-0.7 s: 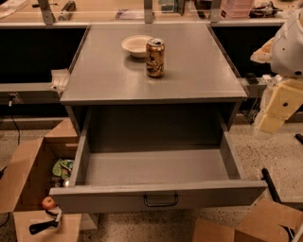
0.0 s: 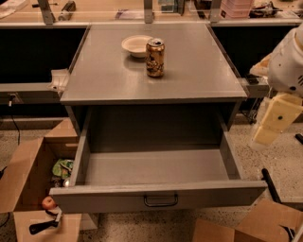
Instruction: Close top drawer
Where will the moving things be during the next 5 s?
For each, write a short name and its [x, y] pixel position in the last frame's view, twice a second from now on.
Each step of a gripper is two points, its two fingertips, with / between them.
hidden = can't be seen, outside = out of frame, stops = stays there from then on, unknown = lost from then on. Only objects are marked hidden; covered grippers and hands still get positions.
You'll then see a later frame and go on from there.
gray drawer with black handle: [157, 161] [157, 161] [157, 161] [157, 161] [157, 161] [157, 159] [157, 155] [157, 155] [156, 151] [156, 146] [155, 138]
robot gripper with yellow fingers: [258, 148]/[251, 142] [241, 181]/[234, 175] [223, 214]/[216, 208] [228, 227]/[219, 219] [228, 224]/[218, 215] [226, 212]/[217, 203] [225, 207]/[216, 199] [225, 206]/[216, 198] [221, 198]/[214, 190] [215, 186]/[208, 179] [210, 174]/[204, 167]

